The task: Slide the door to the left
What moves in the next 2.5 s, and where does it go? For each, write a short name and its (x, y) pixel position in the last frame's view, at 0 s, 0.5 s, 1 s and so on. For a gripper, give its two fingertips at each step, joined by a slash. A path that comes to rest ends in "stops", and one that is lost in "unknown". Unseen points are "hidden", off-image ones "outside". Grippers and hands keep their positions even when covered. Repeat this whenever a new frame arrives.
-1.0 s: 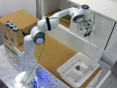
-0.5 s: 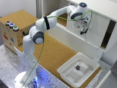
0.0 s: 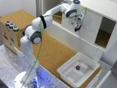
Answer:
white sliding cabinet door: (80, 22) (74, 19) (68, 16) (62, 13) (60, 11) (59, 11)
gripper: (78, 25)/(76, 24) (72, 21)/(70, 21) (65, 18)/(63, 17) (59, 15)/(57, 14) (56, 13)/(54, 13) (54, 14)/(49, 12)

